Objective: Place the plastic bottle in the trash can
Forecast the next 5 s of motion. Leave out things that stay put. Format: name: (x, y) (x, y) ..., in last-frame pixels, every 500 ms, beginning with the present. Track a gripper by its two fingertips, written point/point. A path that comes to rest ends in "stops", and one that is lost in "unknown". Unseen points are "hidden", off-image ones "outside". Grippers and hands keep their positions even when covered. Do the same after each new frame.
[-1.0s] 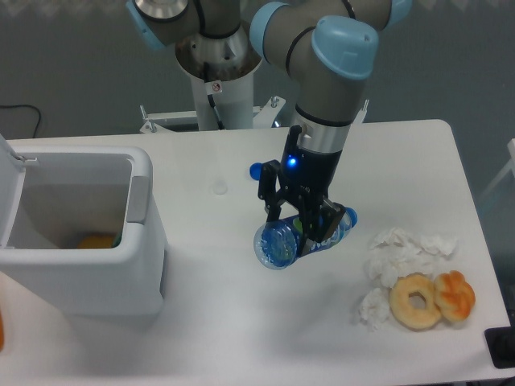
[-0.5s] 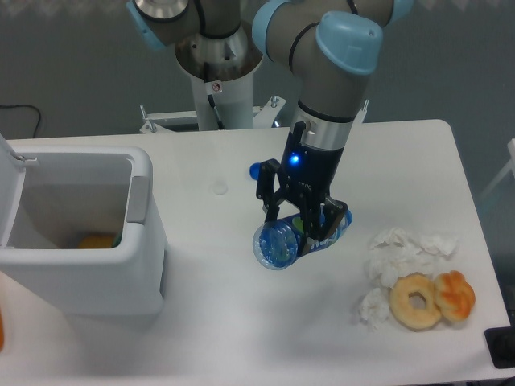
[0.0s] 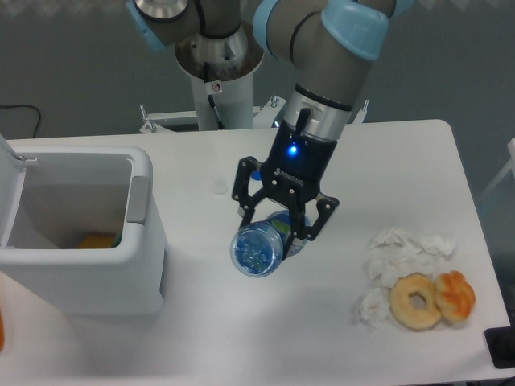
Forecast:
blue plastic bottle: (269, 243) (203, 211) (139, 163) (98, 125) (73, 132) (57, 160) (52, 172) (49, 178) (46, 186) (70, 207) (105, 239)
gripper: (286, 255)/(248, 233) (235, 235)/(190, 209) (148, 175)/(103, 145) (106, 121)/(62, 87) (78, 137)/(38, 100) (59, 174)/(22, 134) (52, 188)/(19, 147) (52, 194)/(21, 153) (55, 197)/(24, 157) (62, 203)/(30, 157) (64, 203)/(30, 154)

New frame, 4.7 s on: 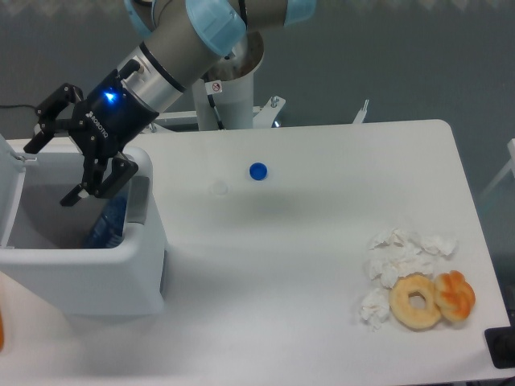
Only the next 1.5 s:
blue plastic bottle: (106, 228) (104, 247) (103, 257) (103, 257)
gripper: (63, 202)/(30, 155) (92, 205)/(52, 155) (217, 222)/(165, 191) (263, 228)/(209, 208)

